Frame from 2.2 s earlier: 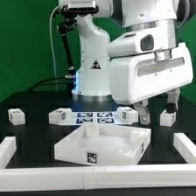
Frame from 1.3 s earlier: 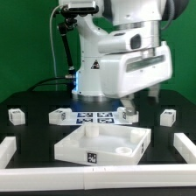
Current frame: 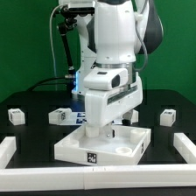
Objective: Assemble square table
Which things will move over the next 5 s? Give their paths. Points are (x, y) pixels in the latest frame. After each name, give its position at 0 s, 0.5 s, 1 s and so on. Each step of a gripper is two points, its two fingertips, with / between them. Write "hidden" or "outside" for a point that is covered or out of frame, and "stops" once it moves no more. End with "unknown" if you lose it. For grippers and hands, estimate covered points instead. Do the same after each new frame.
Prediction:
white square tabletop: (105, 143) (105, 143) (104, 143) (103, 144) (109, 145) (120, 148) (131, 149) (140, 150) (145, 152) stops
gripper: (111, 136)/(124, 127) (116, 137)/(124, 131) (119, 135)/(120, 134) (119, 135)/(120, 134) (124, 135)/(125, 134) (123, 136)/(123, 135) (131, 137)/(130, 137) (140, 139)/(140, 138) (141, 141)/(140, 140) (143, 145)/(138, 136) (144, 146)/(137, 136)

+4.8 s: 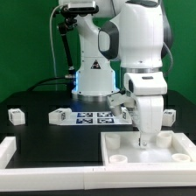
gripper: (144, 146)/(137, 136) (143, 145)/(137, 135) (148, 124)/(150, 117) (151, 122)/(163, 116) (155, 111)/(180, 109) (154, 111)/(180, 110) (149, 109)/(175, 111) (150, 111)/(176, 114) (150, 112)/(175, 115) (155, 115)/(179, 117) (155, 117)/(178, 119)

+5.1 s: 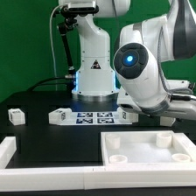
white table leg: (168, 117) (167, 117) (165, 114) (157, 101) (156, 97) (154, 92) (159, 91) (176, 92) (173, 102) (170, 111) (179, 123)
gripper: (155, 117)/(178, 120) (160, 118)/(172, 119) (161, 118)/(171, 119) (151, 101)/(162, 101) (153, 92)/(165, 91) (142, 75)/(156, 74) (149, 78)/(164, 76) (173, 75)/(189, 73) (164, 81)/(180, 80) (162, 93)/(178, 92) (171, 105)/(187, 104)

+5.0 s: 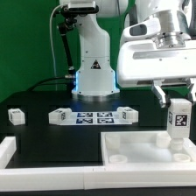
white table leg: (179, 123) (182, 131) (183, 137) (184, 140) (184, 140) (184, 140) (184, 140) (184, 140) (182, 140) (180, 140) (182, 141)
gripper: (171, 105)/(187, 104) (176, 114)/(192, 113) (174, 117)/(191, 116) (165, 118)/outside (164, 118)/outside (168, 121)/outside (164, 128)/outside (163, 129)/outside (173, 128)/(190, 130) (170, 129)/(182, 133) (174, 128)/(179, 132)

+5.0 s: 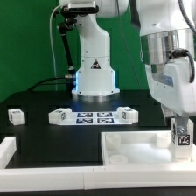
gripper: (174, 128)/(179, 132) (172, 125)/outside (167, 129)/outside (172, 133)/outside (179, 133)/(194, 135) (186, 133)/(194, 138) (187, 132)/outside (175, 129)/outside (166, 132)/outside (174, 132)/(193, 133) (180, 132)/(190, 136)

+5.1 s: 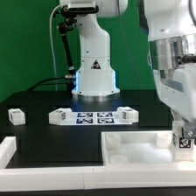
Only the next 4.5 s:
gripper: (182, 132)/(189, 136) (184, 131)/(191, 138) (173, 132)/outside (163, 135)/outside (172, 134)/(188, 136) (176, 133)/(182, 137) (182, 132)/(180, 137) (179, 129)/outside (169, 131)/outside (165, 136)/outside

